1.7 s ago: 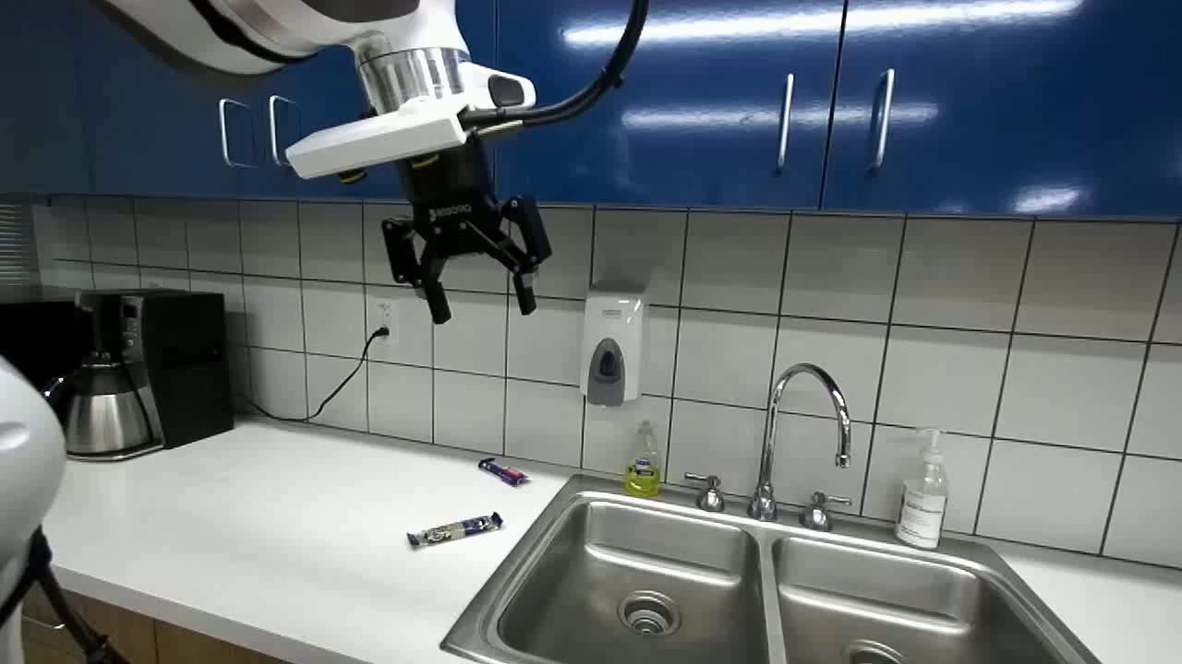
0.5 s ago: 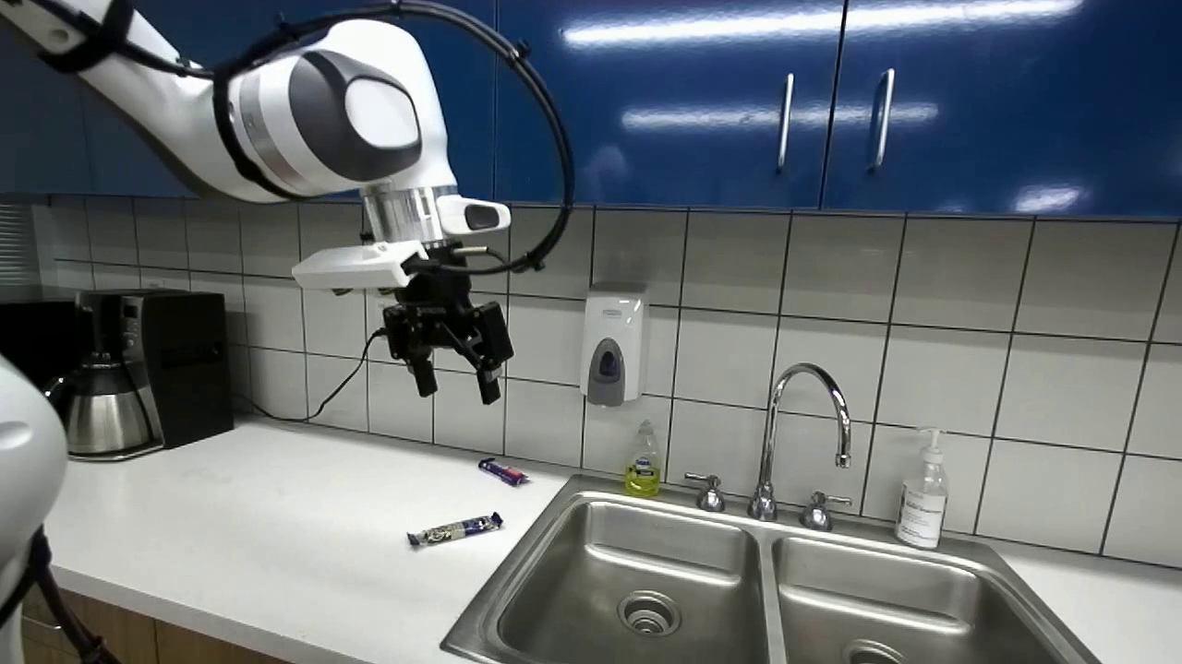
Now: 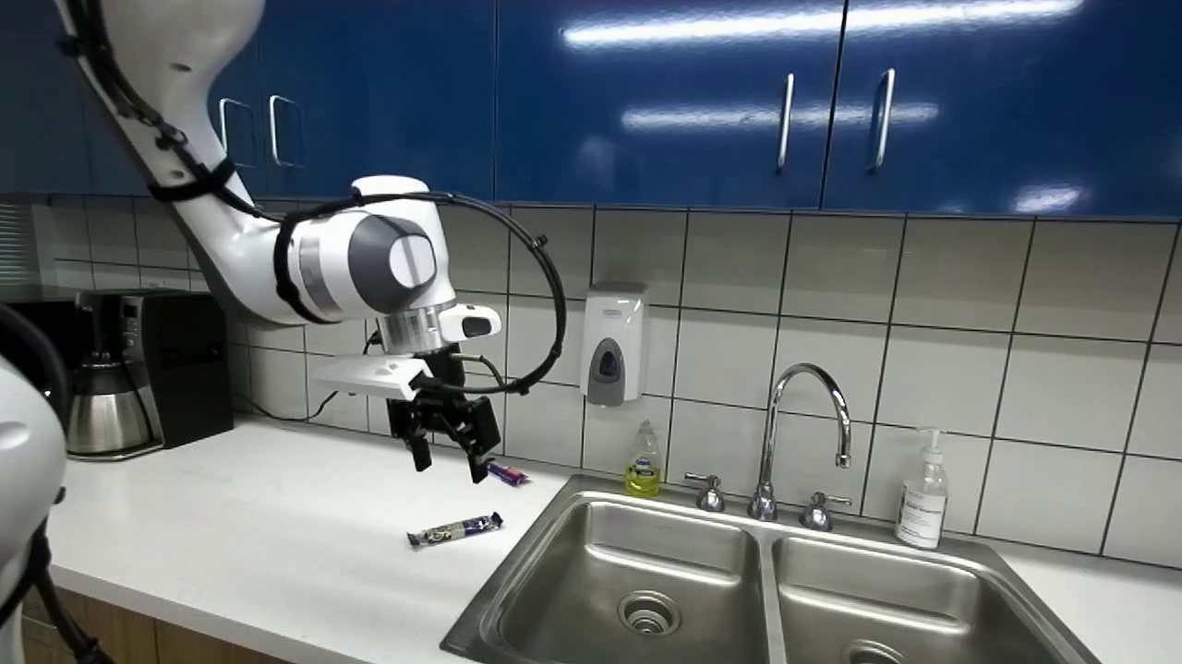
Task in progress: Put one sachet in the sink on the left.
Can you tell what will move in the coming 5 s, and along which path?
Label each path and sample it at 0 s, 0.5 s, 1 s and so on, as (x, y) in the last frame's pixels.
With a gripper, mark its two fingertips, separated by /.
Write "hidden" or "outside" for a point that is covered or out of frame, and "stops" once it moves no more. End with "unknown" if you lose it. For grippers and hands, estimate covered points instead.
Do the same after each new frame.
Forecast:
gripper: (481, 477)/(426, 469) (497, 522)/(446, 515) (518, 539)/(472, 531) (511, 531)/(468, 525) (504, 527)/(461, 522) (502, 526)/(460, 520) (490, 525)/(450, 518) (490, 526)/(454, 516) (484, 529)/(454, 514) (472, 529)/(446, 512) (466, 538)/(446, 520)

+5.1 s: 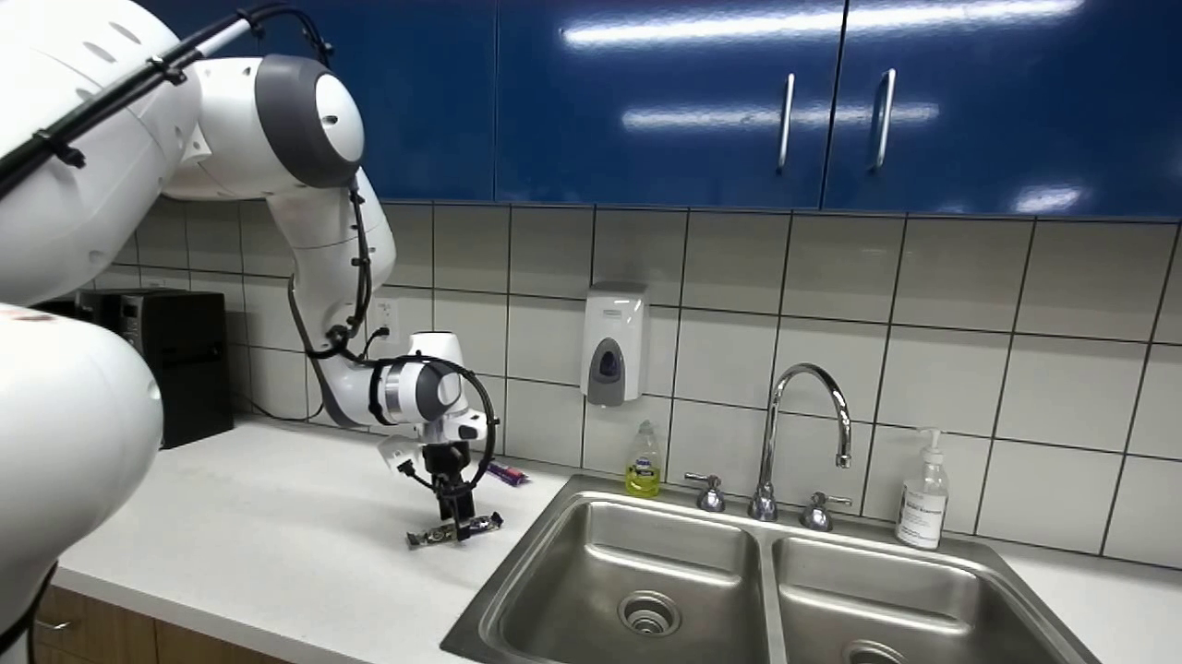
long blue and silver sachet: (454, 529) (454, 529) (454, 529) (456, 531) (456, 531) (468, 514) (472, 496) (492, 497) (536, 518) (581, 538) (618, 561)
gripper: (465, 537)/(447, 520) (468, 534)/(452, 516) (467, 536)/(455, 521) (465, 534)/(460, 528) (465, 534)/(460, 528) (477, 518)/(471, 512) (482, 497)/(475, 493) (503, 499)/(493, 495) (548, 518)/(535, 513) (604, 540)/(590, 535) (631, 560)/(616, 554)

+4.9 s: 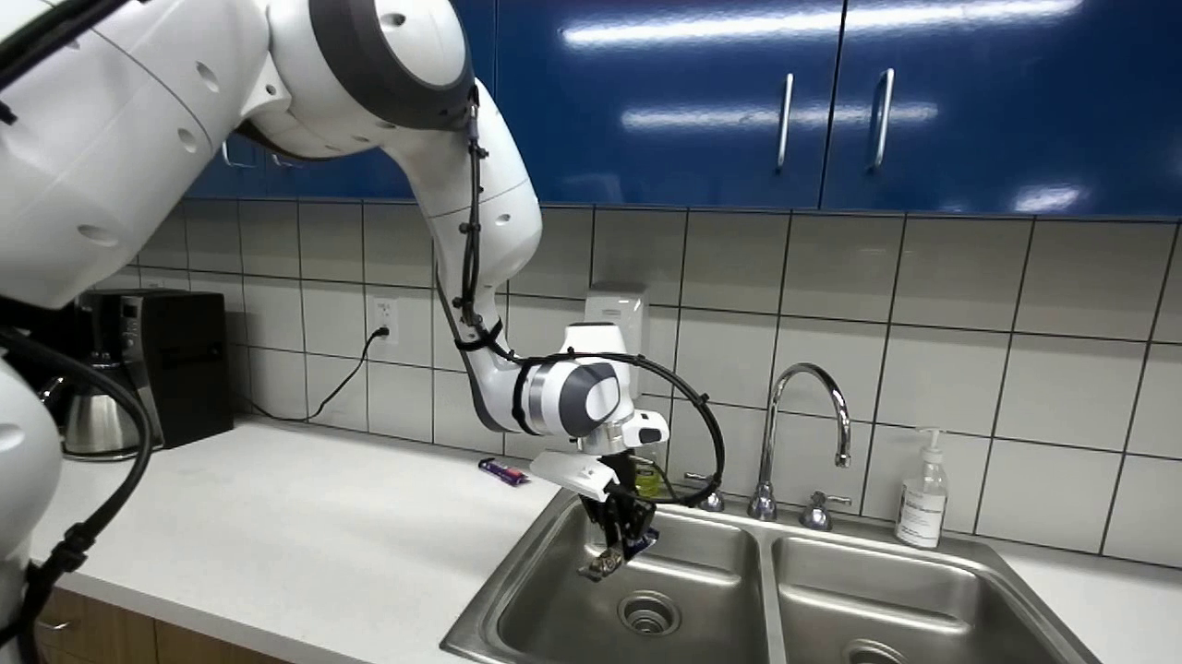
long blue and silver sachet: (619, 555) (613, 599) (609, 638) (620, 647) stops
gripper: (630, 556)/(615, 550) (629, 602)/(614, 596) (619, 643)/(604, 636) (623, 652)/(596, 641) (641, 604)/(595, 590) (627, 560)/(576, 552) (590, 532)/(533, 532) (578, 529)/(520, 532) stops

